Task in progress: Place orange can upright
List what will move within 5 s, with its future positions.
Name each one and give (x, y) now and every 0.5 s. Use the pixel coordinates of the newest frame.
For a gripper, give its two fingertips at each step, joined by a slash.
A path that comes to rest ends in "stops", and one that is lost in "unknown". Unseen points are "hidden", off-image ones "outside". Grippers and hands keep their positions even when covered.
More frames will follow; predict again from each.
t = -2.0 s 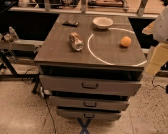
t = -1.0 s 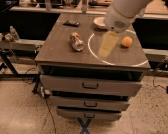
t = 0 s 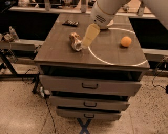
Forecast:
orange can: (76, 42) (75, 42) (75, 42) (76, 42) (76, 42) (74, 43) (74, 40) (77, 32) (79, 23) (82, 17) (82, 14)
robot gripper: (84, 47)/(94, 17) (76, 42)/(91, 19) (69, 36)/(88, 23) (63, 39)/(87, 29) (58, 41)/(86, 35) (64, 43)/(81, 38) (66, 40)/(80, 36) (68, 31)/(82, 26) (70, 23)/(83, 17) (71, 16)/(83, 11) (72, 13)/(84, 8)

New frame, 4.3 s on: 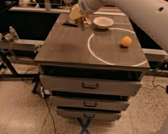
orange can: (81, 18) (82, 15) (83, 13) (91, 22) (89, 24) (88, 28) (87, 32) (86, 34) (87, 36) (88, 37) (88, 37)
robot gripper: (71, 18)/(83, 12) (72, 14)/(84, 9) (73, 11)/(85, 6) (83, 19)/(94, 15) (82, 22)/(92, 16) (81, 26)/(92, 20) (80, 30)/(91, 23) (79, 34)/(91, 26) (80, 36)/(92, 29) (81, 39)/(93, 31) (84, 40)/(103, 27)

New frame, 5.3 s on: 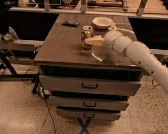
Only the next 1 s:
robot gripper: (86, 41)/(112, 23) (106, 24)/(135, 11) (129, 1)/(156, 0)

